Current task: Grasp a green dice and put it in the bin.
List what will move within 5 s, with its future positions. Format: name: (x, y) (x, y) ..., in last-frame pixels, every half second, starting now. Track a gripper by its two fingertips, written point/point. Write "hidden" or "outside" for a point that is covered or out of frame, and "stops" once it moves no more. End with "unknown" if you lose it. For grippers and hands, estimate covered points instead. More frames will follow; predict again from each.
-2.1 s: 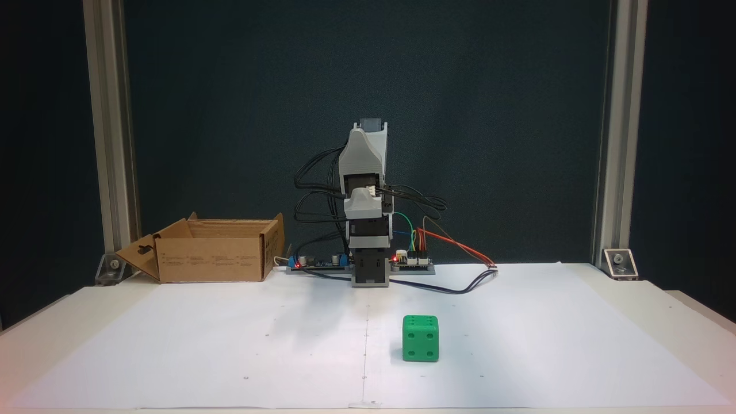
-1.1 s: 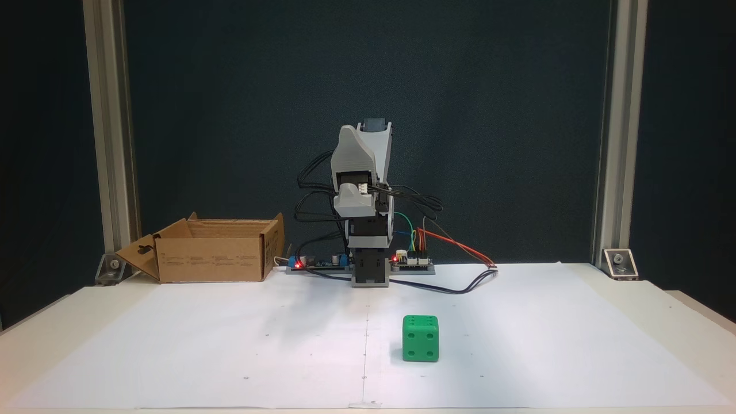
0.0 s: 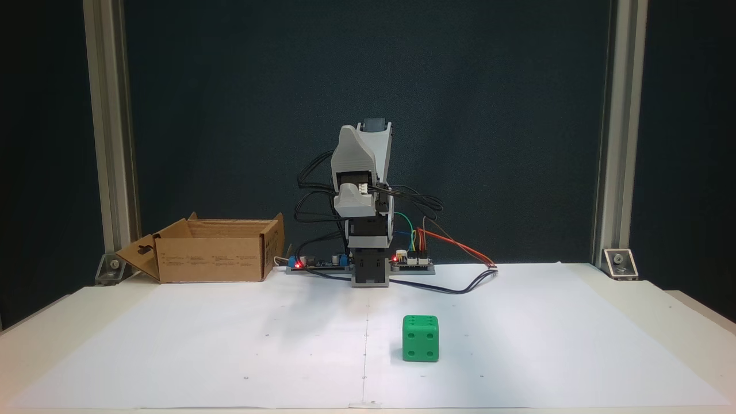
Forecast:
gripper: (359, 105)/(357, 140) (359, 108)/(357, 144) (330, 124)/(331, 177) (346, 140)/(351, 190) (380, 159)/(386, 188) (421, 203)/(422, 222) (444, 226)/(442, 241) (442, 260)/(440, 267) (451, 266)/(448, 275) (454, 295)/(451, 299) (453, 331)/(451, 331)

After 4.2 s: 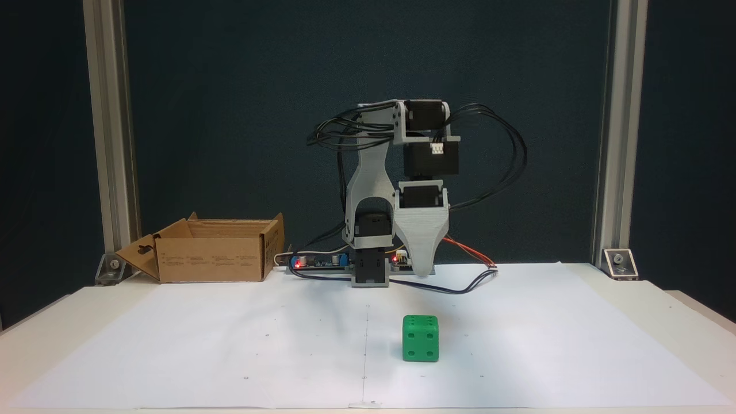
green dice: (421, 338) (421, 338) (421, 338) (421, 338) (421, 337) (421, 335) (408, 303) (376, 226) hidden hidden hidden
gripper: (456, 274)/(452, 283) (453, 316)/(450, 317) (453, 338)/(451, 336) (453, 356)/(451, 352) (451, 367)/(450, 362) (441, 373)/(442, 368) (440, 373)/(440, 370) (410, 199)/(415, 213) (234, 145)/(250, 164) (160, 140)/(174, 156) (170, 200)/(186, 209)

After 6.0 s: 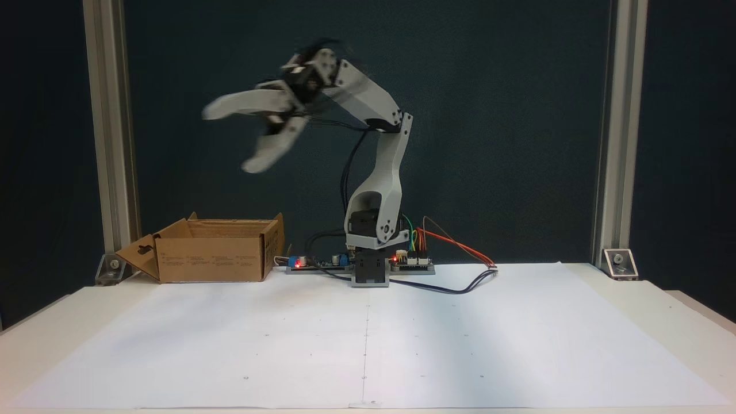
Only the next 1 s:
gripper: (174, 59)/(198, 112) (355, 115)/(358, 168) (357, 160)/(359, 211)

